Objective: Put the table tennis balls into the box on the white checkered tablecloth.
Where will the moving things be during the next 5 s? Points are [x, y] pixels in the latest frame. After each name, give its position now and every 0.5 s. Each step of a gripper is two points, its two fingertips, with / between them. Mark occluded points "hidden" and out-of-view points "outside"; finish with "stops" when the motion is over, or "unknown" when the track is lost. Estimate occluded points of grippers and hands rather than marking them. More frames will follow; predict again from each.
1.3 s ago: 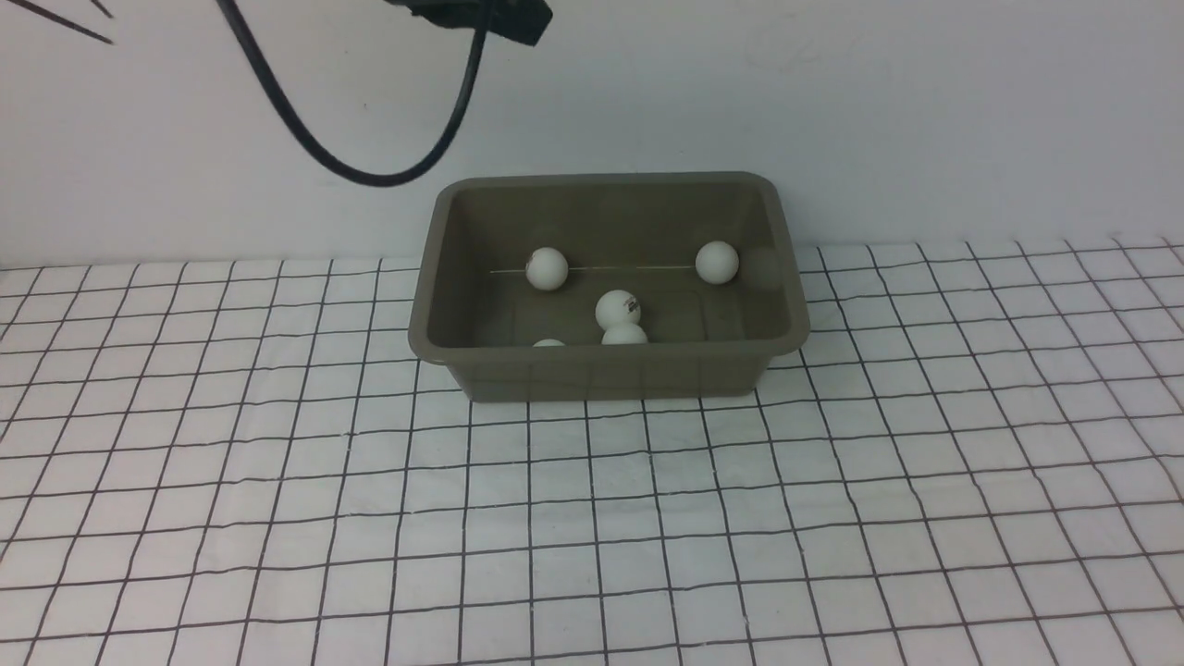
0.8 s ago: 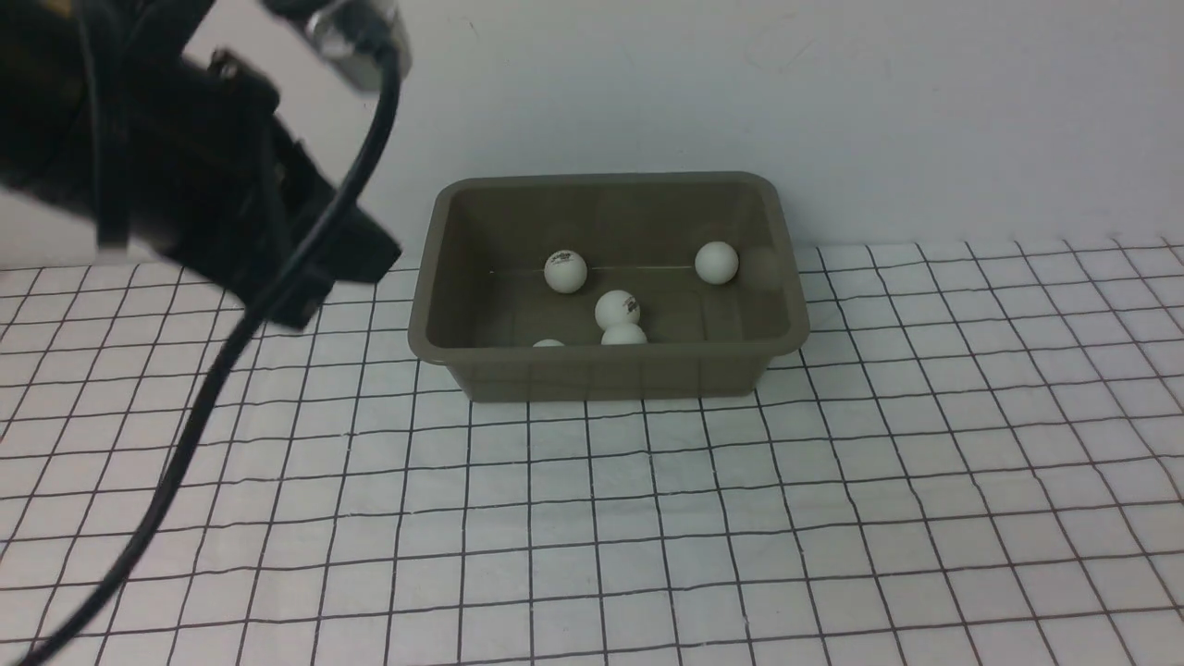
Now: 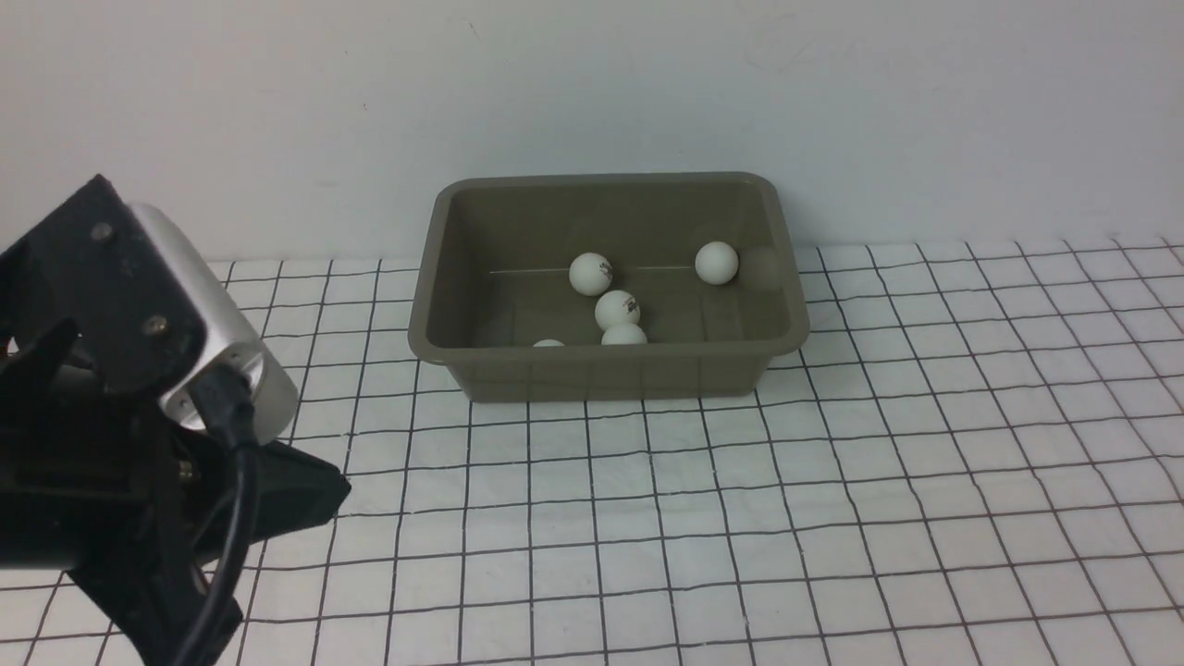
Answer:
robot's left gripper: [336, 497]/[336, 497] outside outside outside [9, 649]/[9, 649] stops

